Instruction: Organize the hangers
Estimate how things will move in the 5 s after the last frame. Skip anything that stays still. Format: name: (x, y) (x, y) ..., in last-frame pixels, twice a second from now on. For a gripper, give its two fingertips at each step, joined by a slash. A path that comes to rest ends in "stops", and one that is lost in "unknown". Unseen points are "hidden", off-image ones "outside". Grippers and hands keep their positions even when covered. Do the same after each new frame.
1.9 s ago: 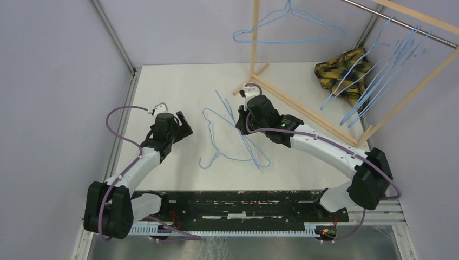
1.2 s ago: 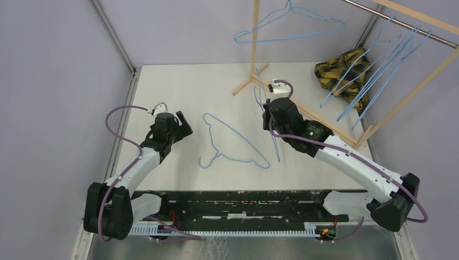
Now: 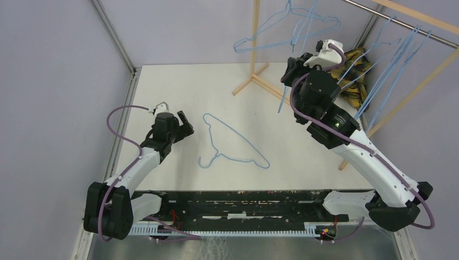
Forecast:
light blue hanger: (297, 55) (312, 44) (320, 39) (325, 36) (327, 36) (327, 38) (326, 36) (326, 30) (332, 27) (340, 33) (346, 38)
robot's right gripper: (292, 57)/(292, 57) (307, 43)/(307, 43) (321, 32)/(321, 32) (334, 30)/(334, 30) (328, 35)/(328, 35) (320, 44)/(320, 44) (319, 34)/(319, 34) (323, 25)/(323, 25) (329, 18)/(329, 18) (337, 20)/(337, 20) (343, 24)/(343, 24)

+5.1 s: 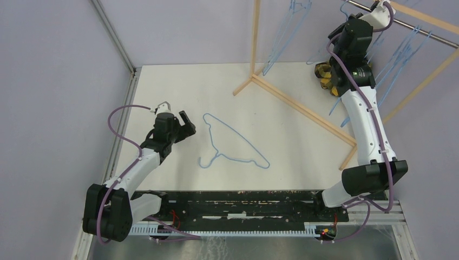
light blue hanger: (347, 39) (346, 42) (341, 50) (346, 51) (348, 55) (347, 55) (342, 56) (342, 55) (347, 60) (349, 60) (353, 59)
light blue hanger: (234, 143) (234, 143) (234, 143) (234, 143) (234, 143) (234, 143) (236, 143) (245, 141) (239, 125) (229, 95) (261, 42)
robot's right gripper: (345, 24)/(345, 24) (348, 25)/(357, 34) (354, 37)/(366, 47) (248, 101)/(259, 96) (234, 158)/(239, 151) (238, 163)/(243, 155) (240, 160)/(240, 160) (246, 155)/(246, 155) (238, 141)/(238, 141) (225, 103)/(225, 103) (250, 56)/(250, 56)

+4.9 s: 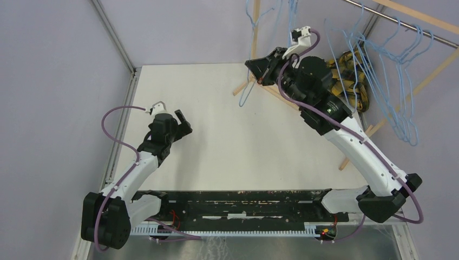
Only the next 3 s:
light blue hanger: (353, 59) (355, 58) (355, 58) (354, 58) (350, 57) (346, 55) (340, 55)
light blue hanger: (260, 45) (268, 28) (272, 24) (278, 29) (277, 32) stops
robot's right gripper: (248, 61)/(248, 61) (256, 35)/(256, 35) (259, 21)/(259, 21) (270, 28)/(270, 28) (269, 26)/(283, 36) (248, 58)/(268, 57) (245, 127)/(264, 120)

